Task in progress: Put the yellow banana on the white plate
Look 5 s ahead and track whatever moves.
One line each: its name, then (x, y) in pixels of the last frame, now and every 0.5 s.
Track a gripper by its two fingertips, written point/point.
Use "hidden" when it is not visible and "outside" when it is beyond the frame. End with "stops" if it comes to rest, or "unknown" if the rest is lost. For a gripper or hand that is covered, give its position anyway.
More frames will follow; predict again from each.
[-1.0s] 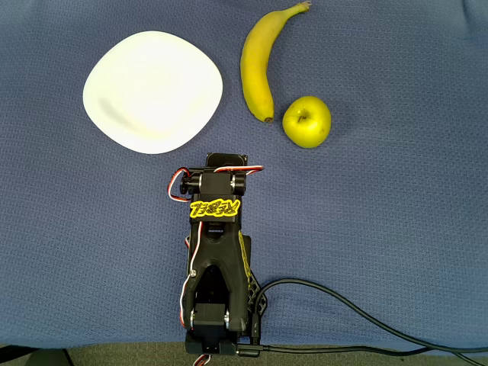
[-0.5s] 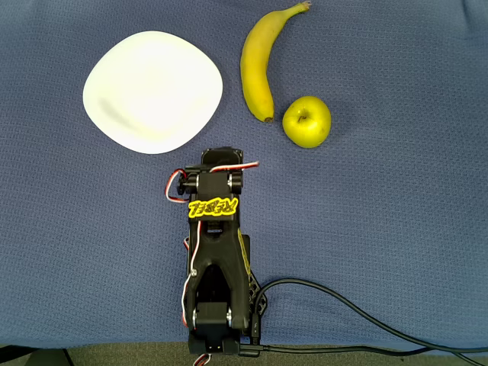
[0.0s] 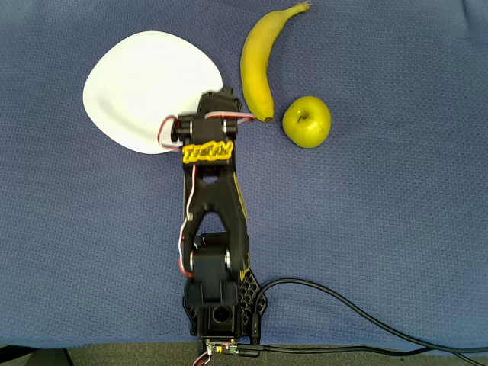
yellow banana: (260, 58) (260, 58) (260, 58) (260, 58) (260, 58) (263, 57) (266, 56) (258, 54) (249, 52) (224, 50) (185, 56)
black robot gripper: (221, 93)/(229, 88) (221, 69)/(254, 69) (227, 65)/(265, 67) (233, 62)/(277, 65) (239, 64)/(288, 68) (245, 67)/(289, 71) (251, 69)/(291, 73) (243, 65)/(277, 67) (234, 61)/(263, 60) (210, 59)/(237, 55) (171, 66)/(197, 58)

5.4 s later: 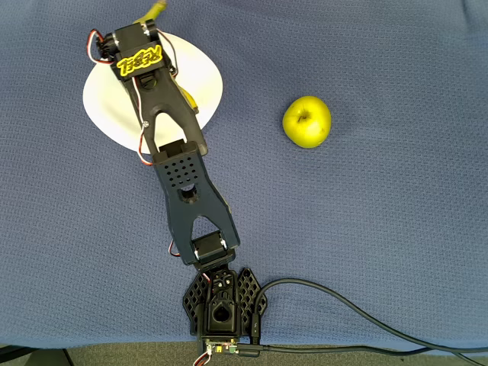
yellow banana: (153, 61) (160, 67) (158, 75) (155, 82) (154, 85) stops
black robot gripper: (140, 72)/(166, 60) (146, 76)/(173, 67) (144, 83)/(168, 71) (139, 87)/(166, 73) (137, 88)/(173, 72) (134, 84)/(170, 69) (145, 82)/(180, 71) (185, 75)/(196, 70) (208, 109)/(212, 105) (224, 143)/(228, 140) (225, 154)/(229, 151)

